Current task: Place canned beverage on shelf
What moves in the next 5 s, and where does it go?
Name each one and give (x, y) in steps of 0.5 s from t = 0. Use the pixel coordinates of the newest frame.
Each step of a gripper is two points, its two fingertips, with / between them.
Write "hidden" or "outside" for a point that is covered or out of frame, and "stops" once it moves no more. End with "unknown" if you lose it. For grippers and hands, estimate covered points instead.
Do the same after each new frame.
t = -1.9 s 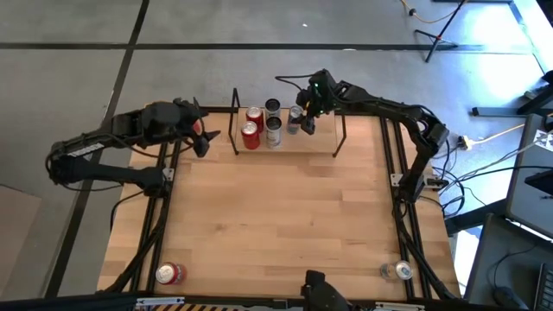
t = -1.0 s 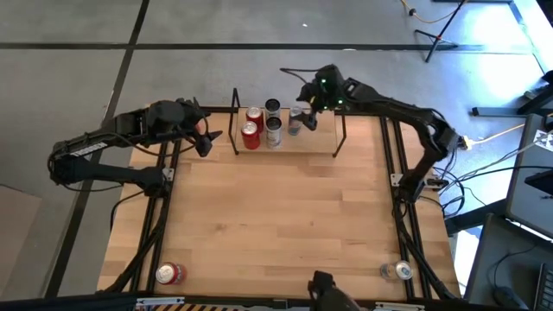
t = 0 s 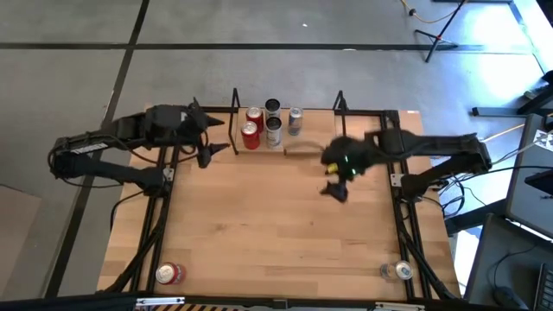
slim silver and gold can: (396, 271) (396, 271) (396, 271) (396, 271) (396, 271) hidden hidden hidden hidden (308, 187) hidden
robot's left gripper: (224, 123)/(230, 143) (246, 148)/(249, 169) (252, 160)/(255, 180) (252, 160)/(256, 181) (252, 161)/(255, 182) (249, 163)/(251, 184) (234, 175)/(232, 195) (233, 174)/(230, 195) (235, 172)/(233, 193) (233, 170)/(231, 191) (233, 165)/(232, 186)
robot's right gripper: (321, 192)/(325, 175) (368, 249)/(371, 229) (404, 280)/(407, 257) (402, 282)/(405, 258) (400, 278)/(402, 260) (378, 262)/(375, 249) (328, 210)/(323, 199) (318, 189)/(312, 179) (318, 189)/(310, 176) (317, 195)/(314, 173) (304, 189)/(317, 171)

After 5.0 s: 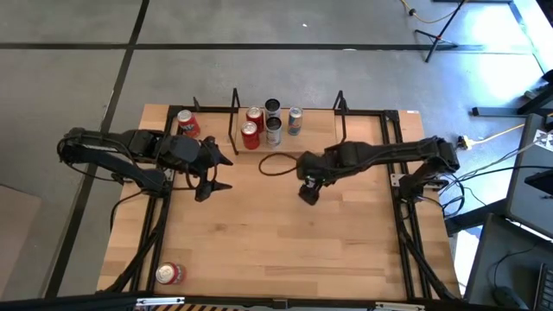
slim silver and gold can: hidden hidden hidden (296, 158) (295, 146) (294, 135) stops
robot's left gripper: (233, 165)/(232, 186) (233, 165)/(232, 186) (233, 165)/(232, 186) (228, 161)/(226, 183) (227, 155)/(228, 175) (227, 146)/(229, 166) (227, 143)/(230, 163) (227, 143)/(230, 163) (227, 143)/(230, 163) (221, 128)/(229, 145) (195, 109)/(212, 118)
robot's right gripper: (304, 189)/(317, 171) (305, 190)/(320, 174) (308, 191)/(314, 182) (301, 170)/(305, 161) (304, 135)/(309, 126) (301, 136)/(305, 127) (301, 135)/(304, 126) (296, 137)/(301, 123) (297, 133)/(303, 119) (303, 150)/(308, 135) (321, 145)/(326, 129)

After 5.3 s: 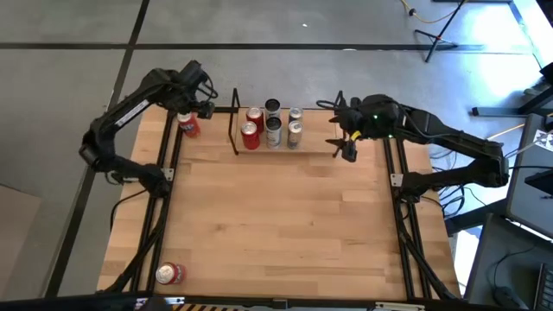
red Fanta can: (188, 124) (188, 124) (190, 124) (192, 126) (196, 127) (202, 132) (216, 156) (240, 187) (254, 207) (254, 213) (255, 214)
robot's left gripper: (183, 109)/(202, 114) (180, 112)/(198, 116) (177, 110)/(195, 116) (181, 119)/(198, 125) (187, 123)/(201, 127) (186, 128)/(199, 132) (199, 151)/(212, 156) (225, 180)/(236, 188) (243, 202)/(254, 211) (233, 205)/(243, 216) (242, 205)/(254, 217)
robot's right gripper: (326, 139)/(330, 122) (333, 137)/(336, 120) (335, 133)/(338, 117) (336, 134)/(338, 118) (336, 134)/(338, 118) (335, 135)/(337, 118) (334, 134)/(337, 119) (321, 162)/(323, 146) (309, 195)/(310, 178) (305, 201)/(306, 184) (304, 201)/(305, 184)

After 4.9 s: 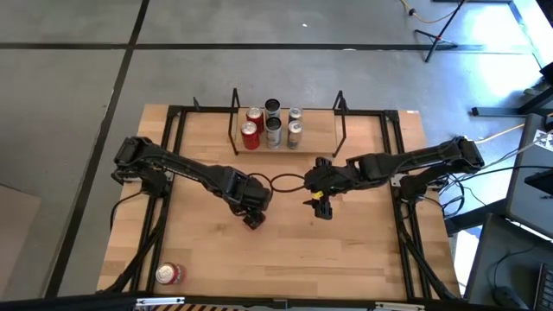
red Fanta can: (255, 215) (254, 211) (259, 210) (265, 212) (270, 211) (270, 209) (270, 197) (271, 169) (273, 163) (277, 166) (278, 172)
robot's left gripper: (241, 205)/(253, 217) (242, 208)/(254, 220) (250, 209)/(263, 219) (252, 213)/(264, 221) (261, 215)/(271, 223) (260, 212)/(271, 223) (266, 202)/(273, 213) (270, 168)/(275, 183) (275, 162)/(279, 178) (279, 167)/(282, 185) (279, 169)/(282, 187)
robot's right gripper: (304, 201)/(305, 184) (303, 202)/(305, 184) (303, 210)/(304, 194) (303, 210)/(304, 194) (300, 210)/(301, 193) (300, 210)/(301, 194) (305, 209)/(305, 192) (301, 170)/(301, 153) (286, 173)/(287, 148) (279, 167)/(281, 144) (278, 174)/(277, 156)

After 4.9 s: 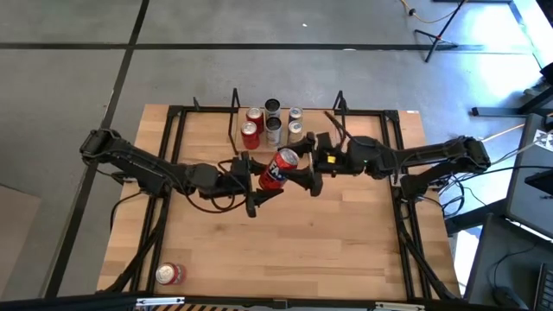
red Fanta can: (278, 170) (278, 180) (279, 179) (281, 179) (304, 158) (325, 132) (324, 127) (320, 128) (316, 129) (315, 126) (314, 124)
robot's left gripper: (279, 168)/(282, 186) (277, 179)/(280, 196) (277, 178)/(281, 195) (277, 177)/(281, 195) (263, 172)/(268, 192) (260, 174)/(265, 194) (260, 171)/(266, 190) stops
robot's right gripper: (279, 170)/(278, 151) (285, 179)/(285, 163) (280, 181)/(278, 165) (280, 180)/(279, 167) (301, 162)/(301, 149) (324, 133)/(329, 120) (314, 131)/(317, 117) (312, 130)/(314, 117) stops

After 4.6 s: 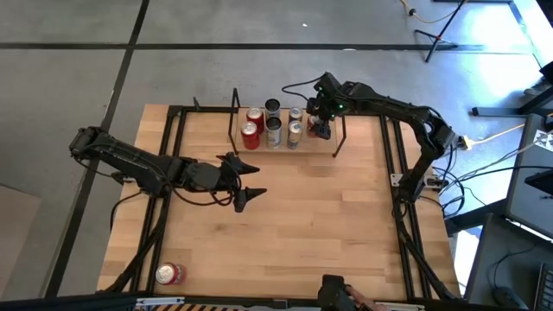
red soda can: (170, 274) (170, 274) (170, 274) (170, 274) (170, 274) (170, 274) (170, 274) (170, 274) (172, 275) (181, 269) (194, 261)
robot's left gripper: (260, 170)/(266, 189) (260, 170)/(266, 188) (260, 170)/(267, 188) (255, 165)/(259, 181) (243, 188)/(237, 205) (213, 233)/(205, 247) (167, 252)/(171, 265) (159, 267)/(166, 282) (165, 266)/(170, 284) (177, 259)/(177, 276) (204, 248)/(199, 266)
robot's right gripper: (311, 129)/(312, 116) (310, 128)/(312, 114) (309, 127)/(311, 112) (309, 120)/(312, 101) (297, 156)/(294, 134) (268, 221)/(267, 197) (275, 251)/(275, 226) (285, 260)/(282, 236) (281, 256)/(279, 232) (279, 252)/(279, 228) (275, 253)/(276, 228)

